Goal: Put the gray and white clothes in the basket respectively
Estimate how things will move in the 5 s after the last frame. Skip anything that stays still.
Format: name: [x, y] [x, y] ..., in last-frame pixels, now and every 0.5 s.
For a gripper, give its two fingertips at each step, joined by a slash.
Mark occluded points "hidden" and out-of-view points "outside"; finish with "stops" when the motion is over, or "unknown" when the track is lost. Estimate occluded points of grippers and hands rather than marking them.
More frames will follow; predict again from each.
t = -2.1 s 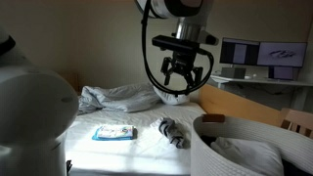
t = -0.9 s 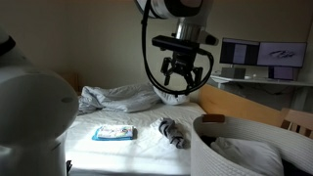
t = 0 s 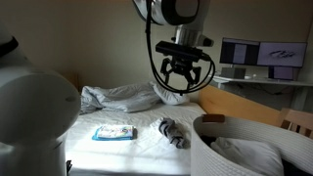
gripper: [187, 92]/[167, 85] [187, 87]/[168, 83] [178, 96]/[160, 91] [172, 94]/[156, 91] [172, 92]/[157, 89] [172, 92]/[157, 89] [172, 92]/[157, 89] [172, 91]/[158, 88] [170, 90]/[157, 88] [169, 94]/[158, 91] [170, 94]/[159, 92]

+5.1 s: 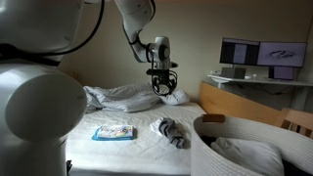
gripper: [170, 94]/[159, 92] [171, 96]/[160, 94] [169, 102]/[160, 101] [170, 102]/[161, 101] [169, 104]/[161, 104] [168, 108]/[160, 108] [172, 111]/[163, 112] [173, 113]/[164, 114] [171, 118]/[162, 119] [170, 125]/[162, 125] [173, 130]/[165, 129]

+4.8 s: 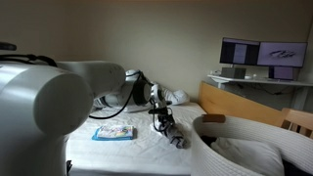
gray cloth: [172, 132] [172, 132] [172, 133] [173, 132] [174, 132] [175, 132] [175, 131] [174, 130] [174, 124] [176, 112] [181, 95]
gripper: [172, 127]/[164, 127] [172, 136]/[165, 135] [172, 142]/[167, 141] [175, 136]/[171, 135] [178, 135]/[173, 132] [177, 134]/[175, 133] [177, 134]/[176, 133] [176, 130]/[175, 130] [177, 121]/[176, 121] [177, 107]/[176, 107] [182, 90]/[182, 91]

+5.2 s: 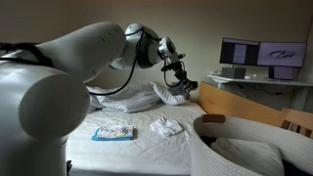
gray cloth: [183, 89] [190, 73] [197, 62] [207, 60] [215, 57] [215, 56] [201, 59] [192, 61] [195, 61] [206, 61] [231, 61]
gripper: [186, 84]/[185, 84] [192, 65]/[191, 65] [198, 54]/[198, 54] [206, 53]/[207, 54] [210, 44]/[212, 45] [208, 45]/[210, 46] [191, 50]/[194, 51] [185, 53]/[188, 53] [185, 53]/[187, 53] [197, 54]/[200, 54] [219, 56]/[222, 55]

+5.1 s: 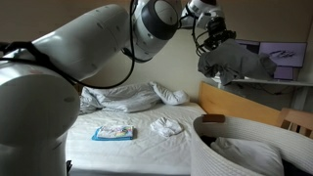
gray cloth: [235, 61] [255, 58] [262, 101] [267, 147] [266, 156] stops
gripper: [221, 56]/[225, 55] [238, 53]/[241, 51] [256, 46]/[259, 44] [257, 47]/[270, 40] [260, 48]/[289, 34] [225, 61]/[251, 57] [191, 72]/[209, 75] [189, 76]/[206, 81] [191, 79]/[207, 83] [189, 82]/[202, 83] [180, 84]/[191, 85]

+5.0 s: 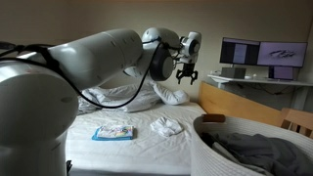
gripper: [180, 84]/[191, 85] [169, 88]/[180, 89] [169, 89]/[180, 90] [167, 100]/[177, 100] [163, 109]/[173, 109] [162, 113]/[171, 110] [158, 121]/[167, 117] [155, 127]/[163, 122] [154, 129]/[161, 122] [159, 137]/[165, 129] [158, 137]/[165, 129]

